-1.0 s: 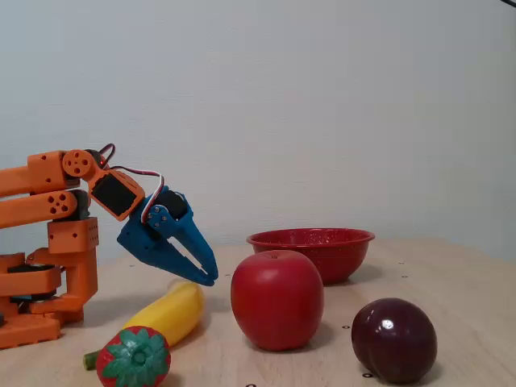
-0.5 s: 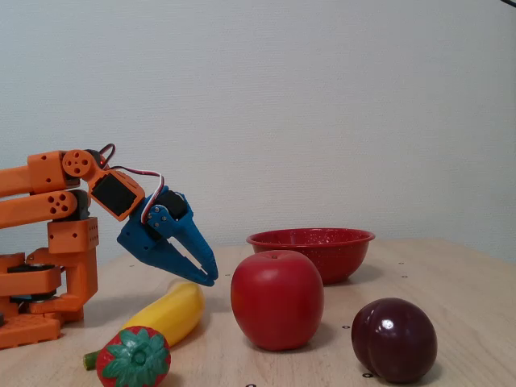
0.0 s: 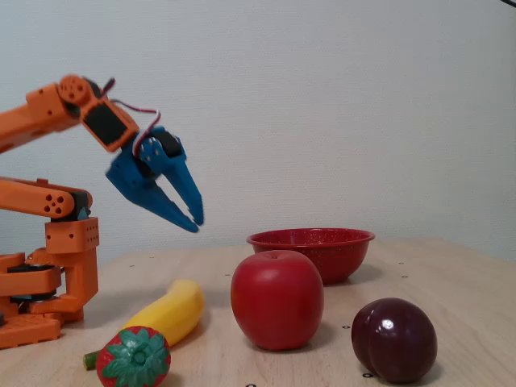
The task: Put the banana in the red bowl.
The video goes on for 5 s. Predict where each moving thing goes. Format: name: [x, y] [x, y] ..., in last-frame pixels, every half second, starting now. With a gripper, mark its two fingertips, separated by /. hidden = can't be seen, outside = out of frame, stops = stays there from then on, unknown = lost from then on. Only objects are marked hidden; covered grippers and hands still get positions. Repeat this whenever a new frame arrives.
yellow banana: [164, 318] [164, 318] [164, 318] [163, 319] [136, 321] [124, 298] [153, 206] [241, 164] [284, 210] [314, 233] [312, 232]
blue gripper: [197, 231]/[202, 223] [156, 249]/[164, 245] [132, 273]/[184, 265] [130, 313]/[205, 299] [129, 322]/[186, 323] [125, 297]/[175, 307] [159, 217]/[207, 214] [228, 168]/[273, 164] [278, 225]/[310, 209] [291, 232]/[320, 215] [268, 206]/[289, 193]

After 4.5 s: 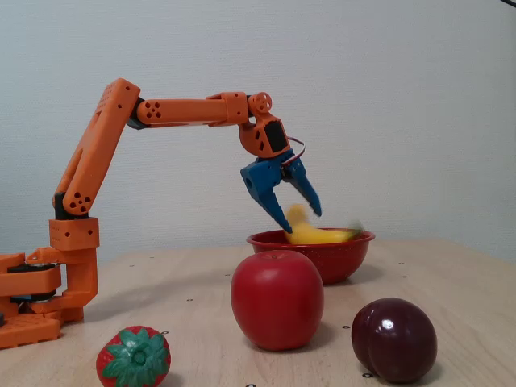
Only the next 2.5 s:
yellow banana: [314, 233] [312, 232] [310, 232] [307, 231] [304, 230] [302, 229]
blue gripper: [291, 232]/[320, 215] [268, 206]/[289, 193] [246, 180]/[257, 170] [226, 189]/[232, 181] [211, 250]/[216, 242] [202, 286]/[206, 279]

